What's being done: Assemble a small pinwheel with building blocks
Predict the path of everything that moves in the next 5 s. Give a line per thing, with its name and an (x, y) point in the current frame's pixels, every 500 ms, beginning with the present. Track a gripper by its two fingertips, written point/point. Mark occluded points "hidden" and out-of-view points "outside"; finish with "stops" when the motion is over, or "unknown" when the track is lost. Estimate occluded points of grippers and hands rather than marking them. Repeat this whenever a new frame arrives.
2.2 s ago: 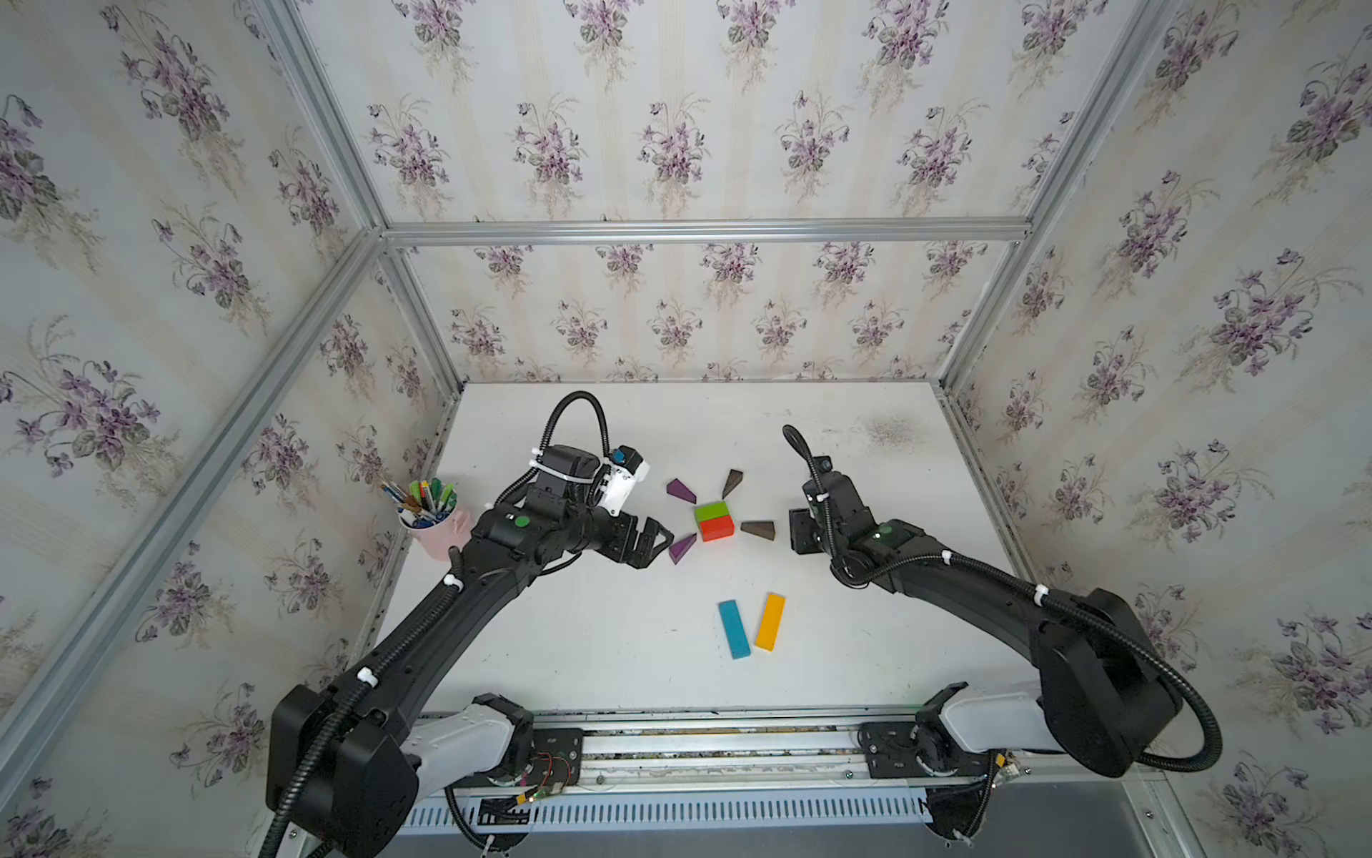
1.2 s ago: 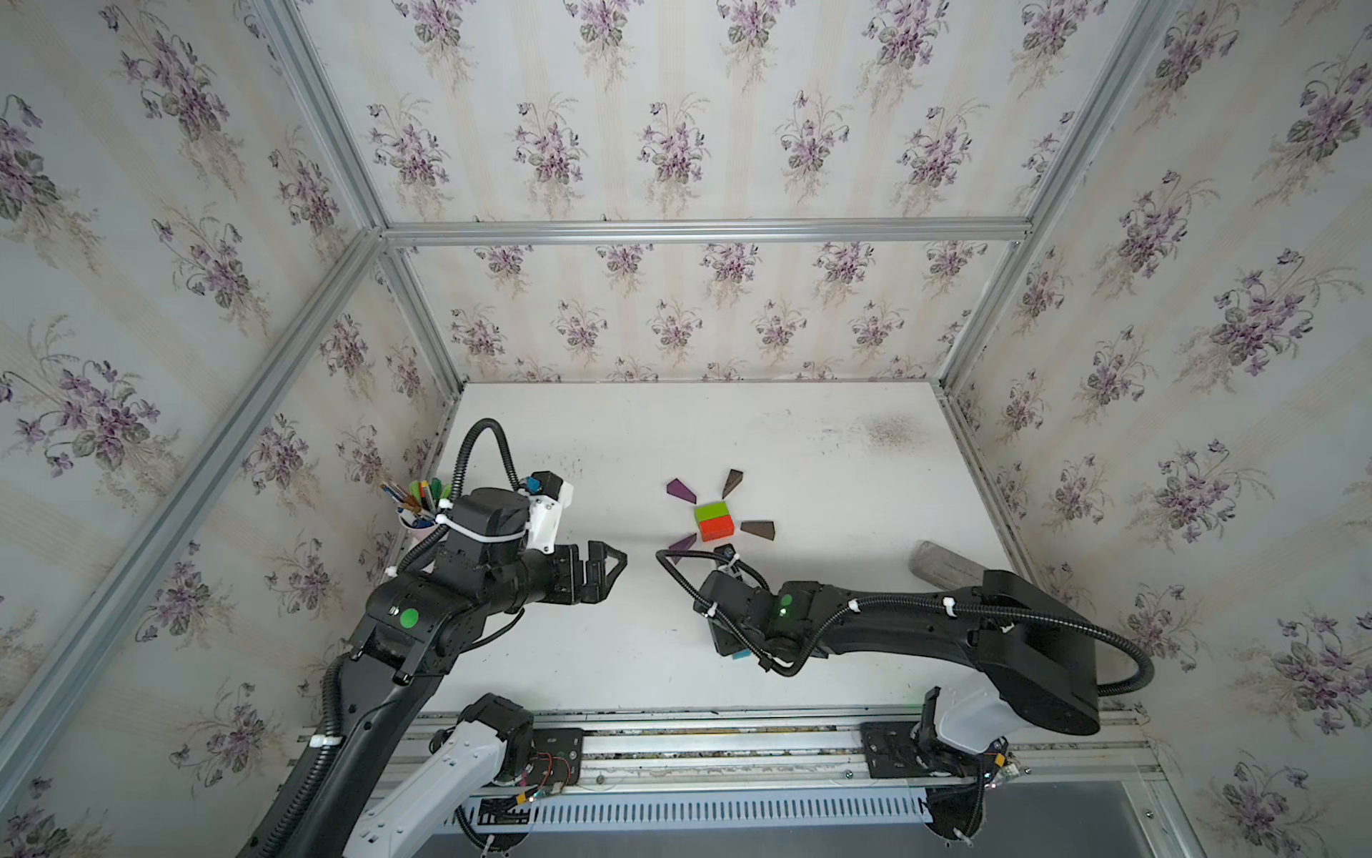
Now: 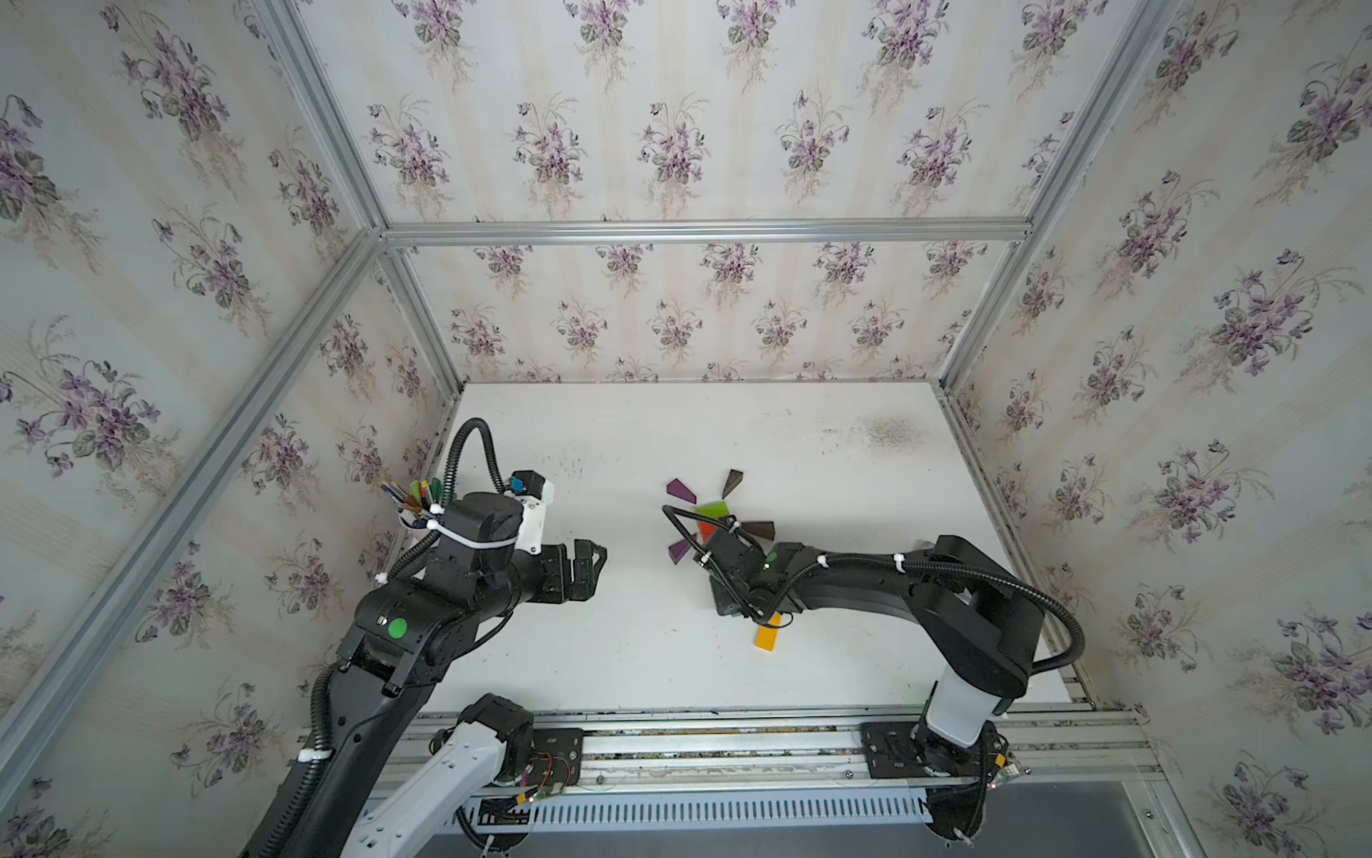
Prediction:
robot's left gripper: (544, 552)/(604, 553) (555, 558)/(613, 560) (555, 558)/(613, 560) (555, 558)/(613, 560) (556, 557)/(613, 560) (556, 557)/(613, 560) (560, 558)/(616, 561) (573, 559)/(627, 563) (591, 568)/(642, 571) stops
robot's right gripper: (725, 591)/(739, 587) (712, 568)/(725, 565) (720, 569)/(733, 565) (720, 568)/(734, 565) (719, 565)/(733, 562) (718, 564)/(731, 560) (714, 566)/(740, 559) (724, 552)/(752, 547) (763, 604)/(794, 603) (753, 598)/(780, 598) (716, 561)/(748, 554)

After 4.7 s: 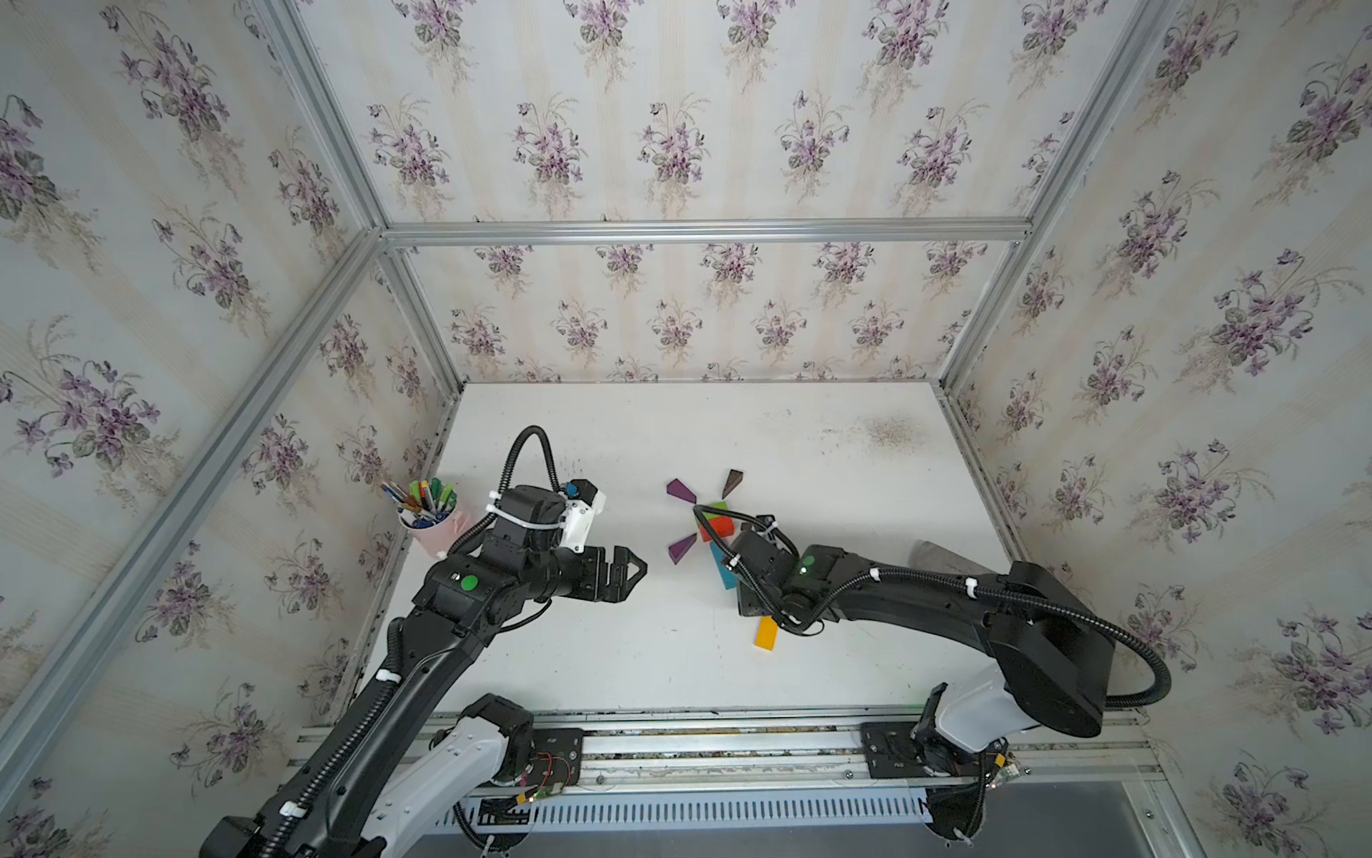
robot's right gripper: (743, 591)/(775, 590) (717, 566)/(746, 559) (717, 570)/(740, 564) (723, 568)/(739, 564) (719, 566)/(736, 562) (713, 565)/(742, 558) (719, 553)/(747, 547) (756, 604)/(786, 604) (756, 615)/(783, 615) (765, 621)/(780, 620) (757, 621)/(772, 617)

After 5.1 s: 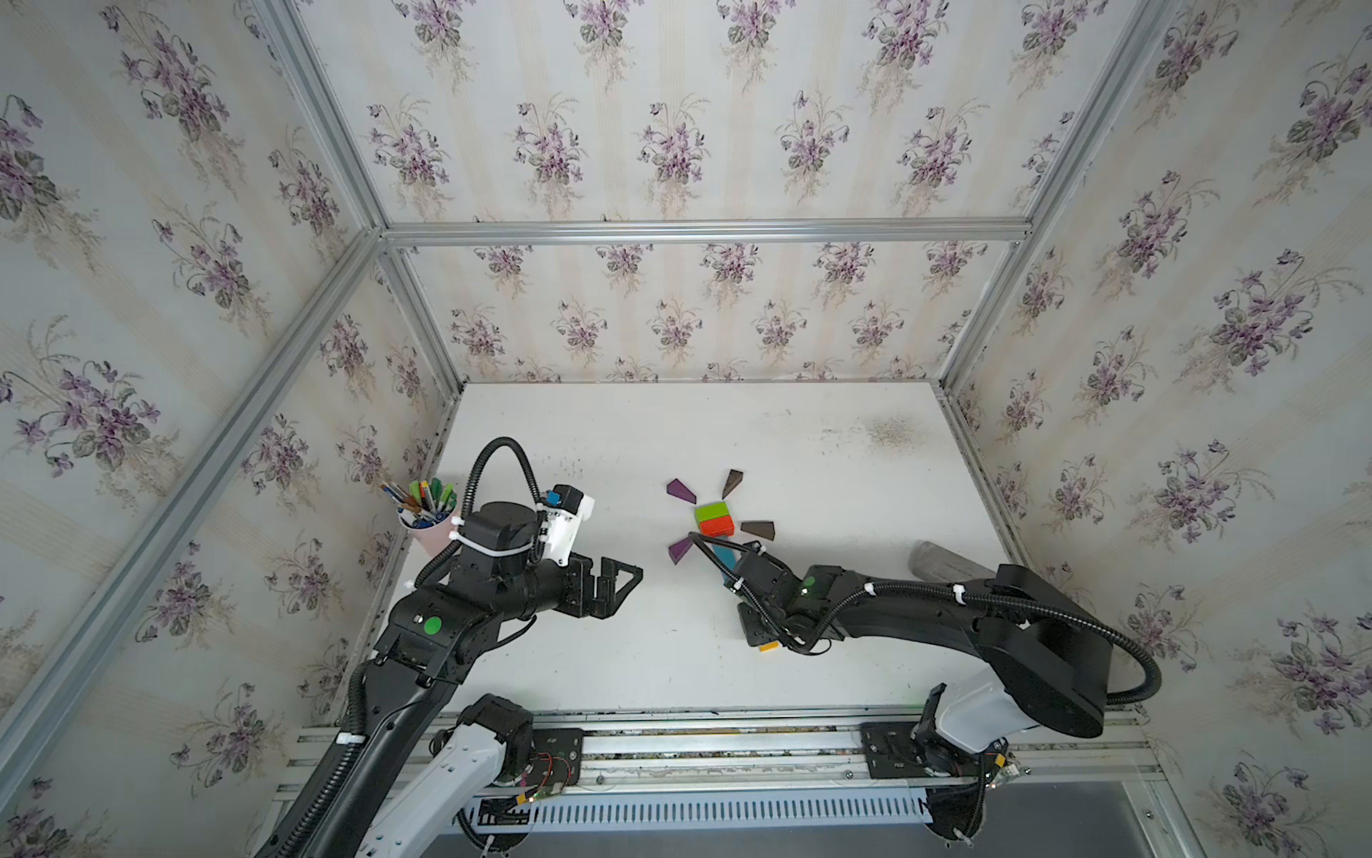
robot's right gripper: (751, 621)/(766, 617) (735, 612)/(750, 608) (735, 611)/(750, 606) (735, 608)/(752, 603) (734, 606)/(751, 600) stops

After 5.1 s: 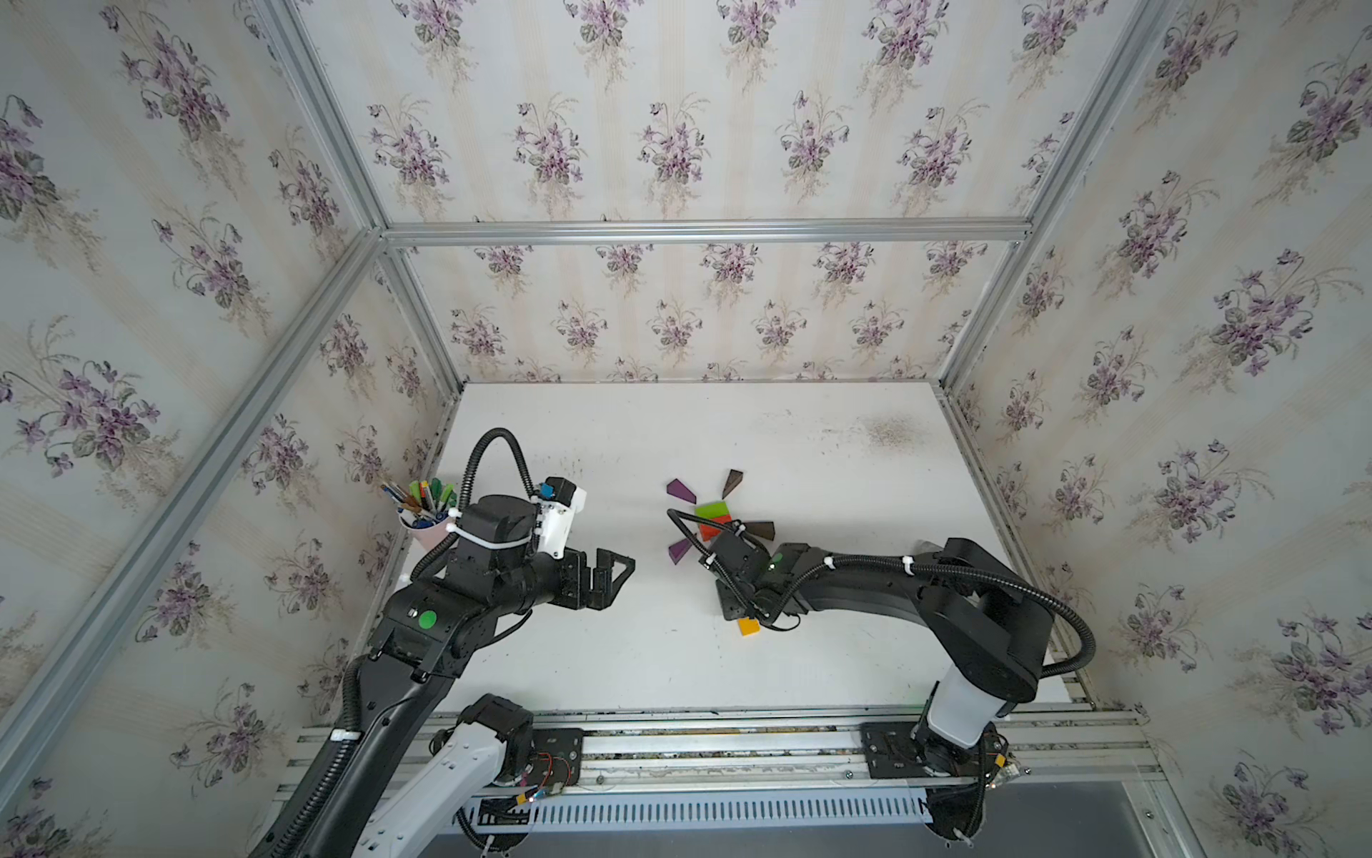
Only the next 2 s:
robot's left gripper: (582, 555)/(633, 564) (582, 552)/(633, 561) (576, 533)/(630, 543) (544, 519)/(601, 517) (536, 509)/(589, 513)
robot's right gripper: (729, 599)/(751, 593) (720, 591)/(753, 582) (729, 563)/(775, 553) (819, 493)/(870, 498) (848, 502)/(901, 502)

